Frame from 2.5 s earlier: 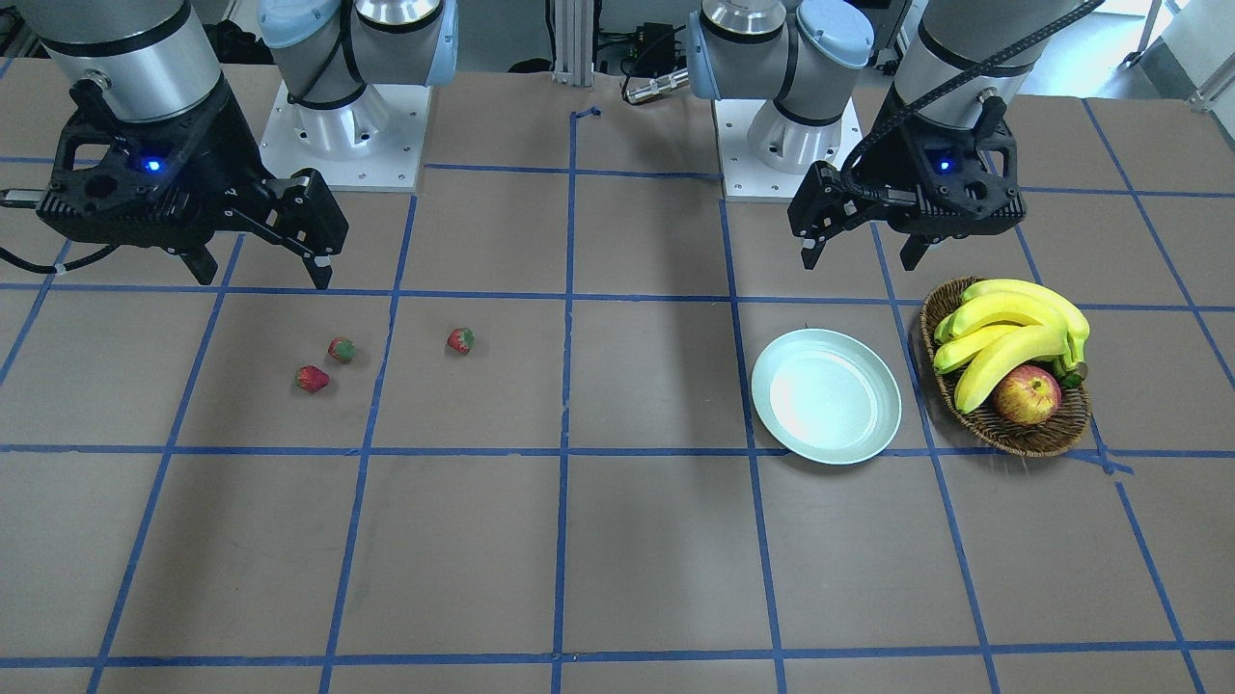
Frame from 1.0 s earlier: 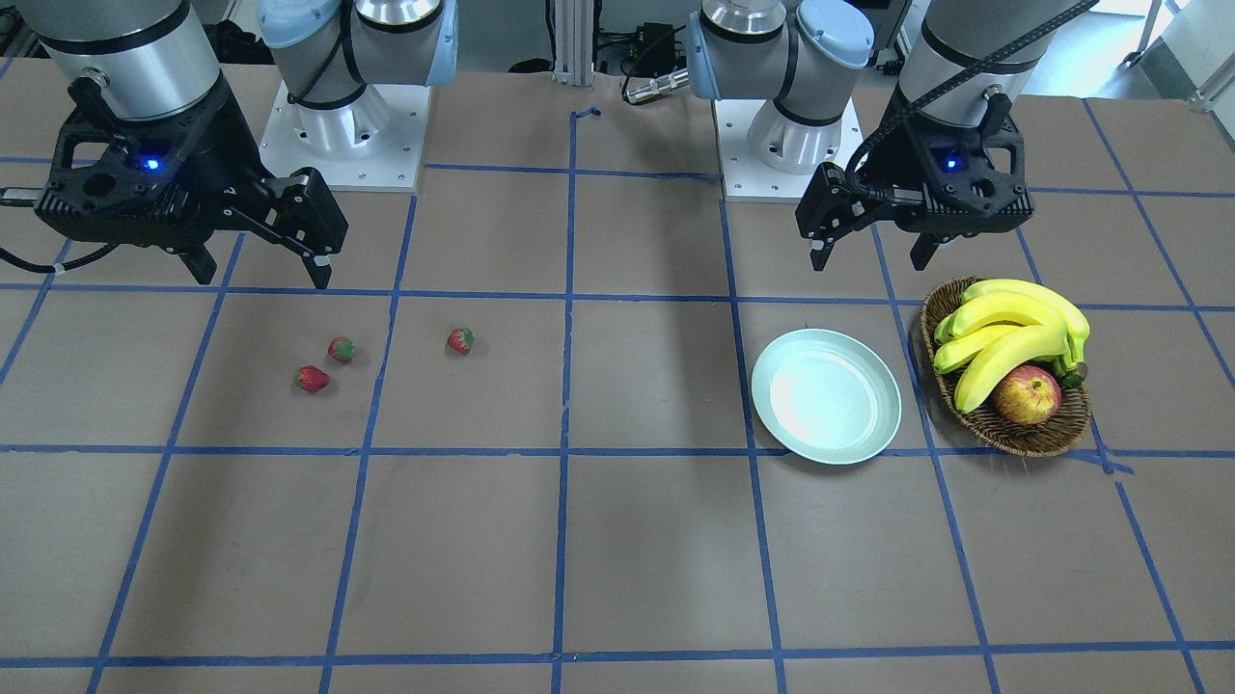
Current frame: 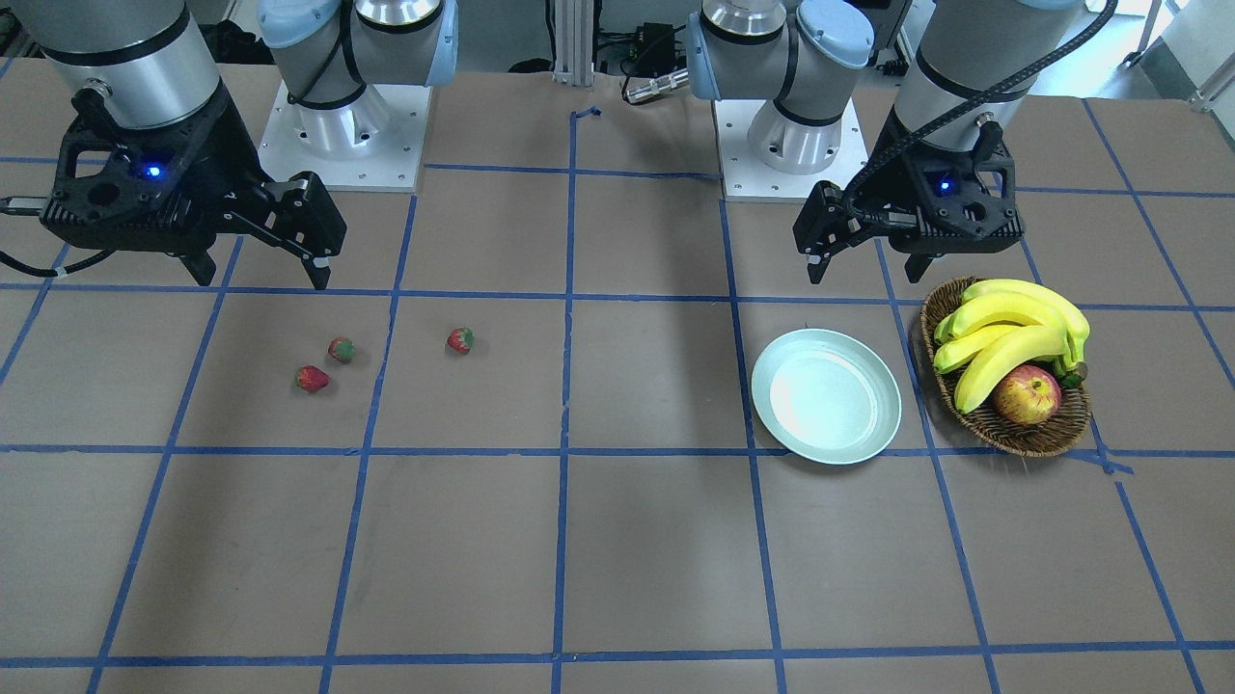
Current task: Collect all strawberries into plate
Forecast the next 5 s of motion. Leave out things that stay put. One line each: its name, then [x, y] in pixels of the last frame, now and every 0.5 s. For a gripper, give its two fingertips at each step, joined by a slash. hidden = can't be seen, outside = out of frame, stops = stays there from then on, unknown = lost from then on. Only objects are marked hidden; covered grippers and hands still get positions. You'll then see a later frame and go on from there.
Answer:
red strawberry: [459, 341] [459, 341] [459, 341] [459, 341] [459, 341] [471, 342] [507, 344] [553, 355] [604, 369] [650, 375] [675, 378]
robot's right gripper: [322, 284]/[217, 280] [360, 338]/[272, 341] [453, 341]/[386, 341] [490, 336]/[428, 334] [488, 339]/[437, 337] [477, 343]/[453, 342] [509, 346]/[485, 347] [592, 348]/[568, 353] [631, 367]/[608, 374] [639, 365]/[598, 376] [615, 356]/[549, 368]

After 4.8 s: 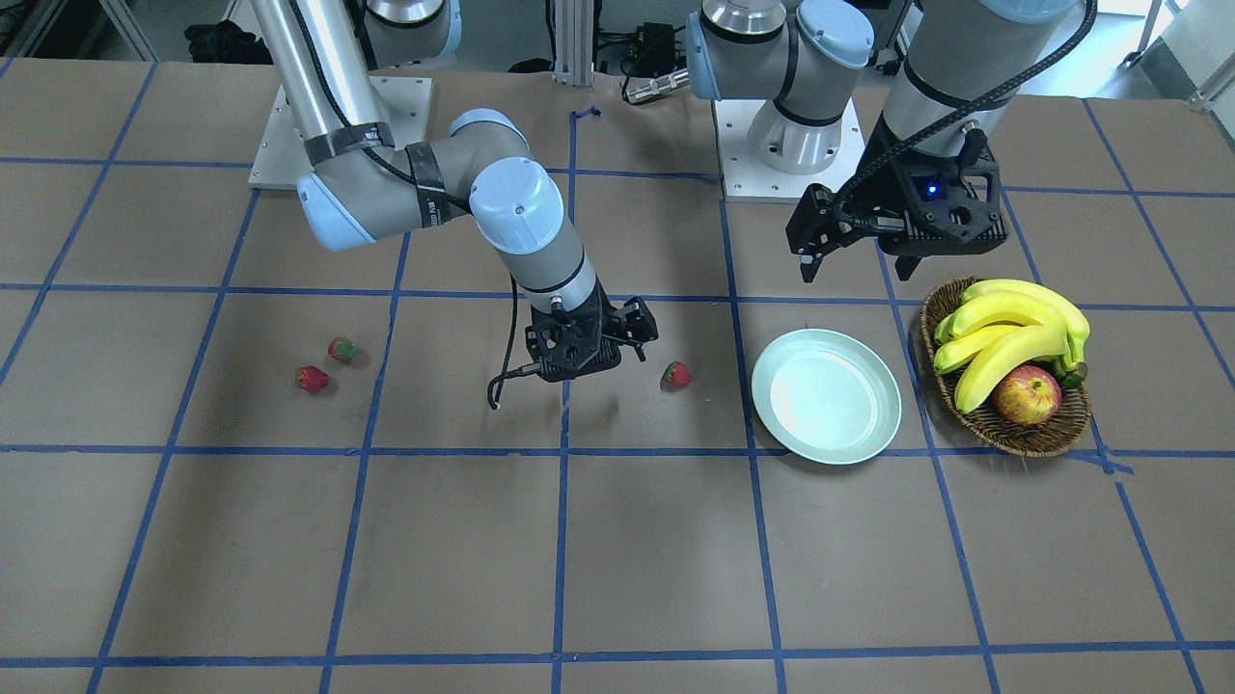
red strawberry: [675, 378] [675, 378] [675, 378] [675, 378] [675, 378] [676, 378] [682, 377] [695, 377] [751, 380] [806, 384] [838, 381]
red strawberry: [342, 351] [342, 351] [342, 351] [342, 351] [342, 351] [342, 351] [342, 351] [354, 351] [434, 353] [515, 354] [596, 360]
robot's left gripper: [895, 275]/[808, 277] [896, 278]/[809, 281] [881, 296]/[797, 298] [771, 351]/[701, 356] [719, 348]/[659, 363] [710, 348]/[655, 369] [703, 352]/[655, 373] [687, 364]/[667, 373] [697, 376]/[677, 385] [792, 375]/[769, 383] [849, 368]/[828, 373]
robot's right gripper: [637, 360]/[580, 374] [550, 362]/[479, 365] [439, 353]/[371, 339] [380, 352]/[320, 328] [370, 357]/[315, 331] [371, 359]/[320, 334] [366, 357]/[328, 339] [356, 352]/[335, 343] [380, 357]/[359, 349] [508, 353]/[486, 350] [629, 356]/[607, 356]

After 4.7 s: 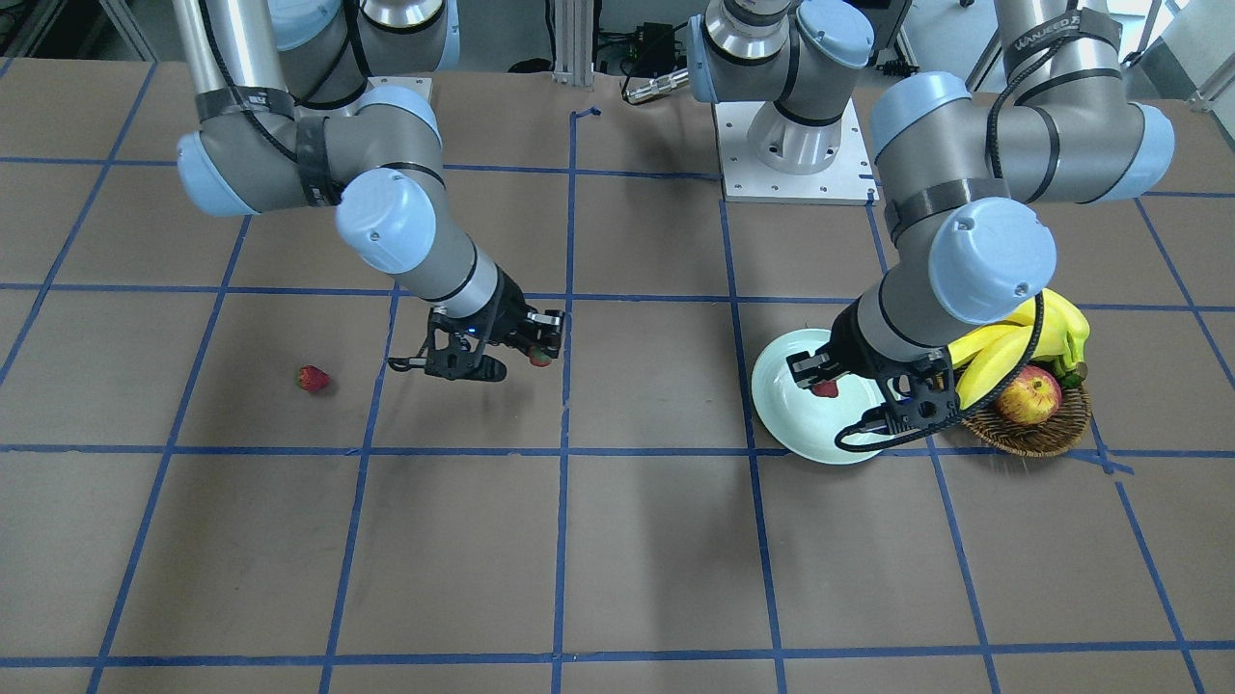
red strawberry: [824, 386] [845, 378] [815, 375] [780, 372] hidden hidden hidden [780, 372] stops
red strawberry: [540, 355] [621, 362] [628, 365] [627, 368] [627, 368] [627, 368] [627, 368] [627, 368] hidden hidden hidden
red strawberry: [311, 380] [311, 380] [311, 380] [311, 380] [311, 380] [311, 380] [311, 380] [311, 380] [314, 382] [375, 397] [410, 453]
robot's left gripper: [823, 374]/[800, 380] [851, 366]/[830, 370] [845, 376]/[824, 380] [865, 377]/[812, 388] [822, 380]/[761, 397] [692, 373]/[628, 381] [661, 370]/[598, 349] [675, 385]/[616, 359] [661, 378]/[604, 352] [648, 369]/[612, 353] [642, 369]/[622, 360]
robot's right gripper: [555, 352]/[533, 351] [644, 359]/[622, 358] [652, 366]/[619, 365] [625, 360]/[559, 358] [464, 380]/[391, 373] [344, 367]/[274, 365] [335, 374]/[274, 370] [335, 374]/[290, 372] [334, 377]/[309, 376] [402, 380]/[377, 377] [428, 376]/[428, 376]

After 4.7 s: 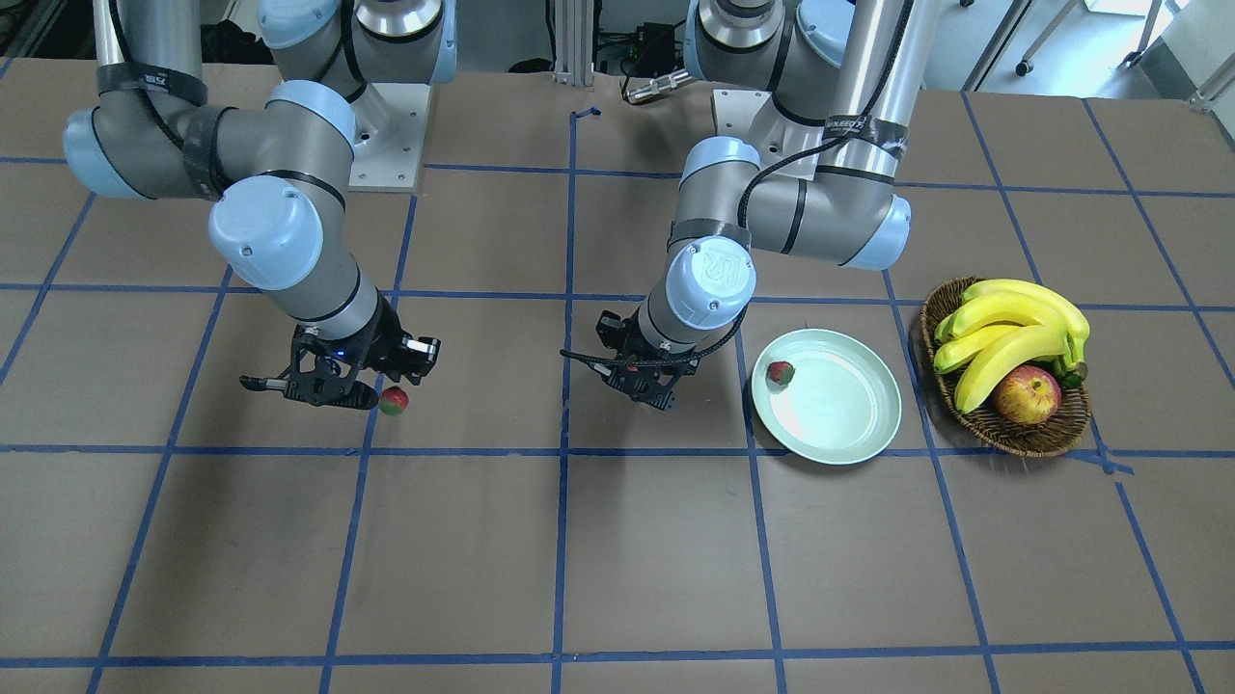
red strawberry: hidden hidden [807, 418] hidden hidden hidden hidden [866, 382] stops
red strawberry: [394, 401] [417, 477] [441, 554] [450, 573] [454, 579] [457, 582] [459, 584] [461, 586] [486, 570] [507, 555] hidden
robot's left gripper: [643, 366]/[617, 354] [649, 372]/[628, 363] [775, 404]/[752, 398] [875, 413]/[853, 410] [858, 397]/[839, 396] [885, 390]/[833, 394] [913, 353]/[853, 369] [920, 313]/[861, 336] [913, 303]/[856, 330] stops
robot's right gripper: [419, 379]/[398, 376] [430, 376]/[430, 376] [432, 376]/[431, 376] [433, 382]/[433, 382] [465, 483]/[430, 482] [490, 563]/[416, 574] [492, 584]/[425, 600] [490, 586]/[434, 599] [488, 575]/[458, 581] [554, 527]/[528, 530] [654, 396]/[630, 399]

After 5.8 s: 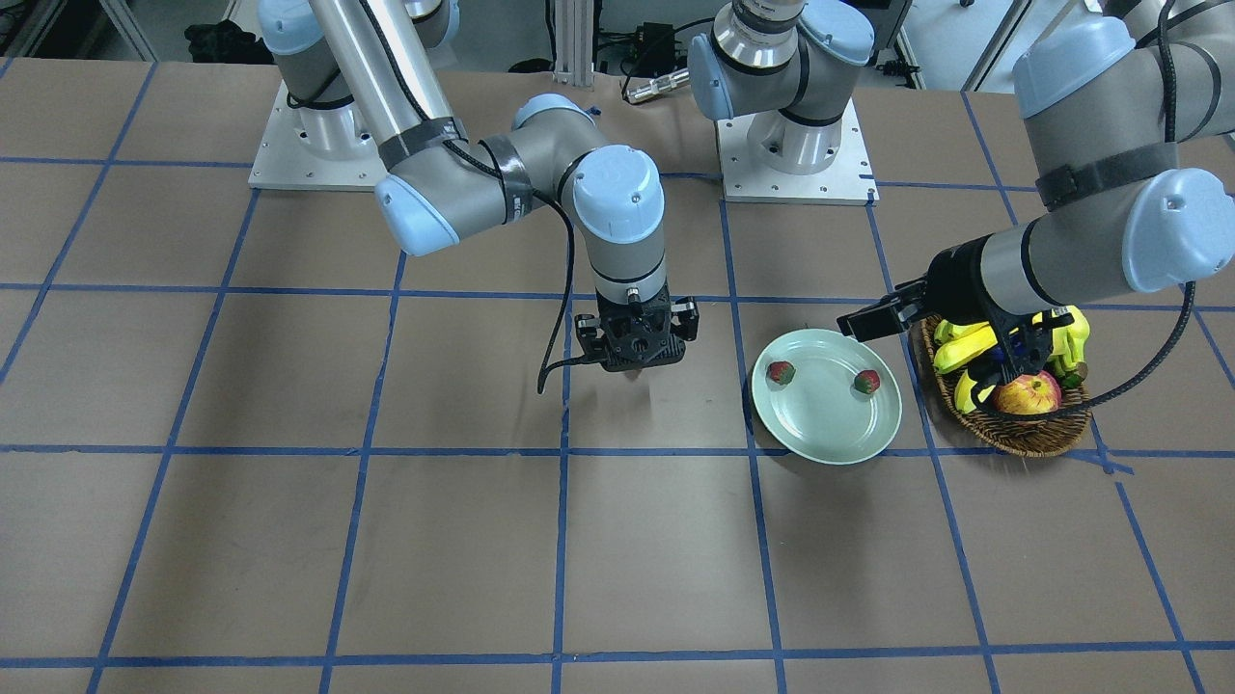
red strawberry: hidden [635, 360] [635, 360] [635, 360] [636, 361] [637, 362] [639, 362] [714, 371] [790, 380] [847, 389] [840, 398]
robot's left gripper: [895, 295]/[842, 326] [866, 328]/[807, 354] [744, 344]/[676, 365] [683, 356]/[618, 369] [672, 352]/[612, 364] [666, 346]/[612, 357] [647, 350]/[625, 355] [650, 364]/[628, 368] [765, 377]/[741, 381] [847, 371]/[825, 373] [825, 379]/[804, 381]
robot's right gripper: [667, 355]/[616, 362] [590, 313]/[511, 319] [452, 271]/[360, 265] [351, 232]/[247, 223] [361, 228]/[255, 226] [365, 231]/[259, 233] [369, 232]/[264, 235] [368, 234]/[264, 236] [369, 232]/[265, 234] stops

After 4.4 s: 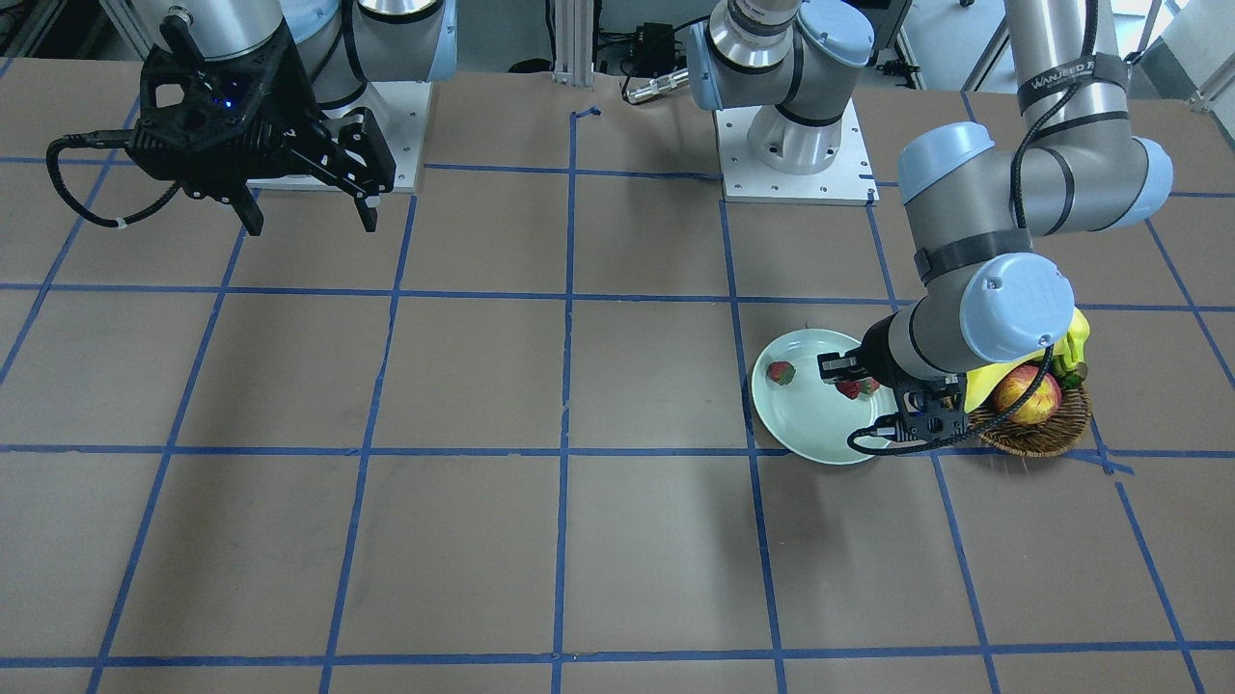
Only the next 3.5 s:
red strawberry: [849, 387] [842, 396] [835, 405] stops
robot's left gripper: [849, 373]/[827, 376] [823, 378]/[803, 380] [871, 379]/[813, 385] [944, 353]/[868, 362] [932, 307]/[840, 307] [864, 240]/[764, 229] [879, 213]/[781, 206] [910, 226]/[817, 227]

